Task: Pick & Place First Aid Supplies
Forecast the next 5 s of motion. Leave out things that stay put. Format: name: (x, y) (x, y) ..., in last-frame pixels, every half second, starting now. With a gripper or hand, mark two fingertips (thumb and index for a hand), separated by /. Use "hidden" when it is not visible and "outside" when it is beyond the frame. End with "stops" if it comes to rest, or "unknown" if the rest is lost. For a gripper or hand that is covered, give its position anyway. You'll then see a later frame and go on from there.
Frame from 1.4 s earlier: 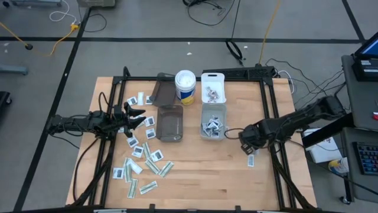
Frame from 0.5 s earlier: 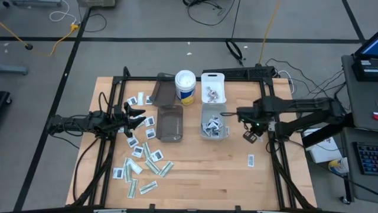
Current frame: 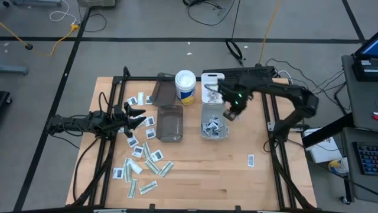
small white ointment packet: (237, 116) (228, 108) (219, 100) (214, 95) stops
robot's right gripper: (237, 113)/(237, 113) (220, 87)/(220, 87) (214, 88)/(214, 88) (213, 93)/(213, 92) (213, 91)/(218, 88) (223, 96)/(229, 95) (234, 125)/(240, 124) (246, 147)/(253, 146) (248, 155)/(254, 154) (245, 156)/(251, 156) (245, 156)/(246, 155)

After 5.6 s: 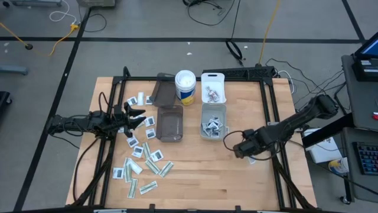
small white ointment packet: (250, 159) (255, 156) (240, 131) (227, 104) (218, 89) (214, 94) stops
hand on the right: outside outside outside outside (237, 188)/(253, 212) (230, 187)/(245, 211) (232, 188)/(248, 211) (234, 197)/(247, 212) outside outside outside
robot's right gripper: (247, 152)/(247, 152) (250, 148)/(250, 148) (237, 125)/(237, 125) (225, 98)/(225, 98) (218, 85)/(218, 85) (213, 90)/(213, 90) (210, 90)/(214, 88) (211, 88)/(216, 85) (213, 96)/(218, 93) (225, 112)/(231, 109) (231, 123)/(237, 122)

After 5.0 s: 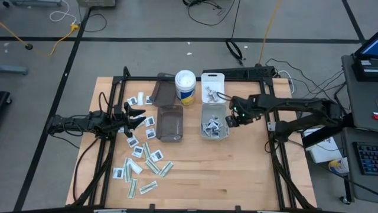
small white ointment packet: (226, 131) (226, 131) (226, 131) (226, 131) (228, 131) (233, 128) (233, 121) (224, 100) (217, 85) (213, 84) (210, 92)
hand on the right: outside outside outside outside outside outside outside outside outside (255, 196)/(271, 212) (244, 195)/(261, 212)
robot's right gripper: (231, 123)/(237, 122) (227, 127)/(232, 126) (222, 129)/(228, 129) (224, 130)/(228, 130) (228, 130)/(228, 130) (234, 126)/(234, 126) (237, 120)/(237, 120) (227, 100)/(227, 100) (217, 78)/(217, 78) (215, 83)/(215, 83) (211, 88)/(211, 88)

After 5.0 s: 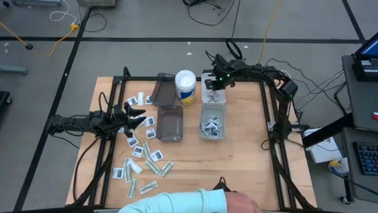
robot's left gripper: (146, 111)/(147, 117) (146, 111)/(147, 117) (146, 111)/(147, 117) (146, 111)/(147, 117) (146, 111)/(147, 117) (146, 111)/(147, 117) (146, 111)/(147, 117) (146, 111)/(147, 117) (146, 112)/(147, 118) (148, 113)/(151, 118) (150, 109)/(155, 114)
robot's right gripper: (211, 88)/(211, 88) (204, 85)/(209, 83) (219, 78)/(225, 74) (238, 88)/(245, 82) (243, 95)/(249, 89) (248, 94)/(255, 87) stops

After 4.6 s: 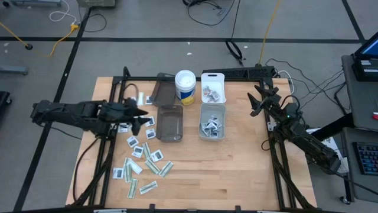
hand on the left: outside outside outside outside (102, 202)/(93, 212) (104, 182)/(84, 203) (113, 170)/(91, 191) (121, 166)/(102, 185) stops
robot's left gripper: (150, 113)/(153, 119) (148, 111)/(153, 115) (130, 121)/(138, 122) (127, 119)/(135, 119) (130, 107)/(137, 107) (132, 93)/(139, 92) (132, 90)/(139, 90) (136, 94)/(143, 94) (137, 95)/(143, 95) (140, 95)/(140, 95) (140, 93)/(141, 93)

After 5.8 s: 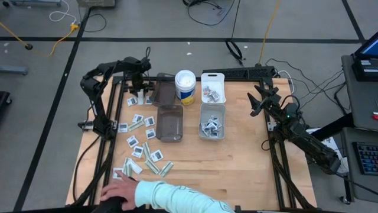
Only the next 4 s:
white wrapped bandage: (141, 97) (142, 96) (144, 94) (141, 93) (143, 90) (154, 86) (160, 86) (163, 93) (164, 94)
hand on the left: (117, 171)/(102, 192) (116, 175)/(100, 194) (115, 178)/(98, 196) (102, 188)/(88, 204) (109, 189)/(94, 206) (130, 181)/(118, 200) (138, 182)/(127, 200) (146, 185)/(134, 198) (137, 194)/(126, 202)
robot's left gripper: (138, 98)/(144, 97) (140, 98)/(143, 98) (142, 98)/(143, 98) (140, 90)/(140, 90) (143, 88)/(143, 88) (155, 83)/(155, 83) (161, 84)/(161, 84) (161, 88)/(164, 88) (161, 87)/(166, 89)

